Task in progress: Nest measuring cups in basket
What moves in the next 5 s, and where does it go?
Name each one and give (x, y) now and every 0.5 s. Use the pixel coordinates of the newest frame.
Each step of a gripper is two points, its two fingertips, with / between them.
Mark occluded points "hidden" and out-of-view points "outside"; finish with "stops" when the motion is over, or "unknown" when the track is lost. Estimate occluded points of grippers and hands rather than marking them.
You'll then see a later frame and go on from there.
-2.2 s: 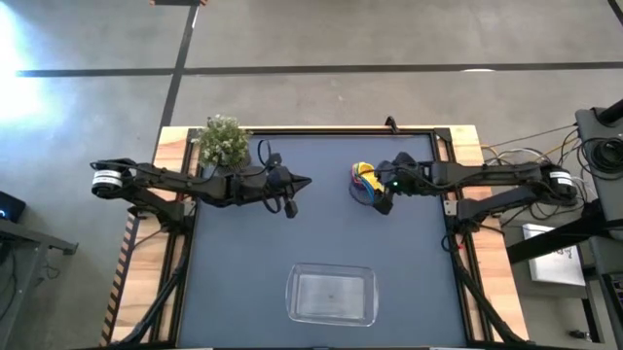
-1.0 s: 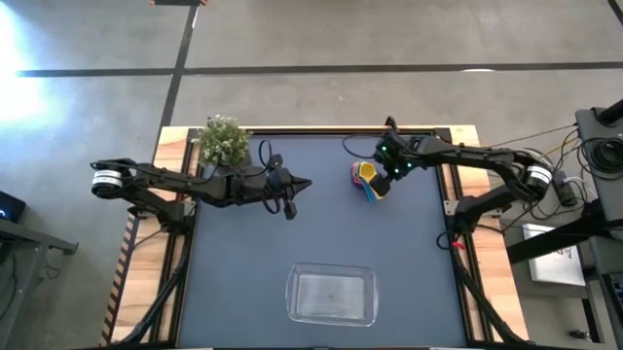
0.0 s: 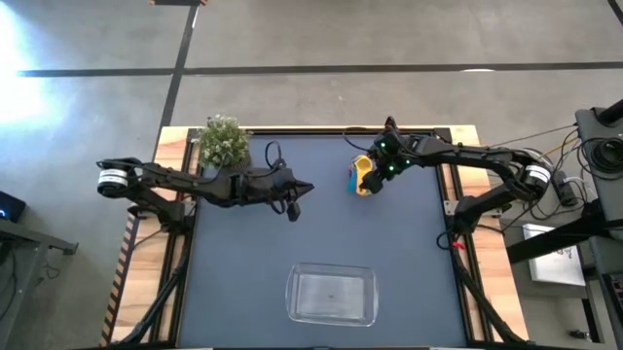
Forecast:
robot's left gripper: (314, 187)/(314, 187) (328, 191)/(328, 191) (339, 193)/(339, 193) (344, 185)/(344, 185) (345, 180)/(345, 180) (347, 182)/(347, 182) (350, 184)/(350, 184) (352, 185)/(352, 185) (344, 175)/(344, 175) (324, 182)/(324, 182) (310, 183)/(310, 183)
robot's right gripper: (361, 186)/(372, 175) (360, 185)/(370, 173) (384, 181)/(393, 167) (385, 178)/(386, 177) (383, 179)/(383, 179) (377, 182)/(377, 182) (370, 183)/(370, 183) (365, 182)/(365, 182) (368, 175)/(369, 175) (359, 178)/(365, 172) (351, 180)/(364, 172)

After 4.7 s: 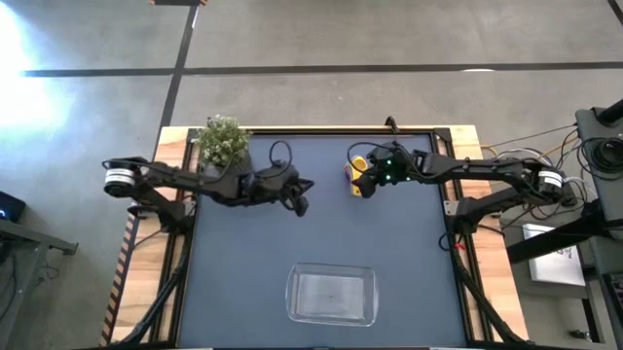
stack of colorful measuring cups: (357, 174) (357, 174) (356, 174) (357, 175) (357, 175) (356, 174) (355, 172) (354, 175) (348, 195) (336, 231) (332, 268)
robot's left gripper: (314, 183)/(314, 183) (310, 183)/(310, 183) (309, 184)/(309, 184) (308, 185)/(308, 185) (308, 185)/(308, 185) (307, 186)/(307, 186) (307, 185)/(307, 185) (307, 184)/(307, 184) (291, 179)/(291, 179) (277, 178)/(277, 178) (277, 177)/(277, 177)
robot's right gripper: (353, 181)/(362, 172) (353, 177)/(367, 170) (349, 186)/(366, 178) (348, 186)/(366, 180) (352, 185)/(366, 178) (358, 183)/(364, 179) (361, 183)/(366, 178) (365, 184)/(369, 178) (361, 199)/(364, 193) (351, 238)/(352, 230) (350, 275)/(349, 266)

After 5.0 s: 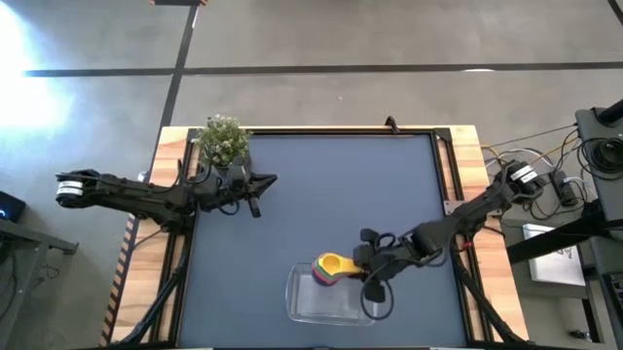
stack of colorful measuring cups: (332, 268) (329, 278) (325, 287) (322, 289) (320, 277) (327, 266) (327, 266) (327, 266) (324, 269) (321, 273) (320, 278)
clear plastic container: (332, 294) (332, 294) (332, 293) (333, 292) (327, 272) (333, 266) (333, 266) (333, 266) (330, 270) (328, 274) (326, 277)
robot's left gripper: (277, 177)/(277, 177) (278, 178)/(278, 178) (283, 180)/(283, 180) (284, 181)/(284, 181) (284, 182)/(284, 182) (284, 183)/(284, 183) (292, 195)/(292, 195) (321, 205)/(321, 205) (319, 221)/(319, 221) (313, 236)/(313, 236) (311, 247)/(311, 247)
robot's right gripper: (350, 275)/(349, 266) (346, 283)/(346, 274) (342, 293)/(341, 285) (342, 292)/(340, 284) (345, 299)/(342, 280) (344, 289)/(342, 271) (353, 262)/(354, 252) (375, 295)/(375, 295) (375, 287)/(375, 287) (369, 269)/(369, 269) (365, 258)/(365, 258)

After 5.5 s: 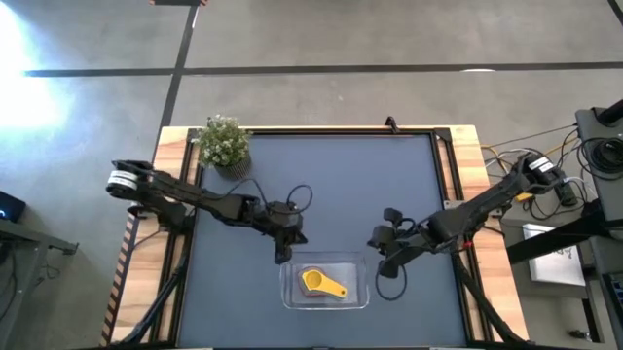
robot's left gripper: (308, 244)/(308, 244) (292, 215)/(292, 215) (255, 196)/(255, 196) (239, 199)/(239, 199) (243, 207)/(243, 207) (240, 210)/(240, 210) (245, 216)/(245, 216) stops
robot's right gripper: (368, 245)/(368, 245) (373, 225)/(373, 225) (408, 210)/(408, 210) (404, 217)/(404, 217) (399, 223)/(399, 223) (401, 222)/(401, 222) (399, 224)/(399, 224) stops

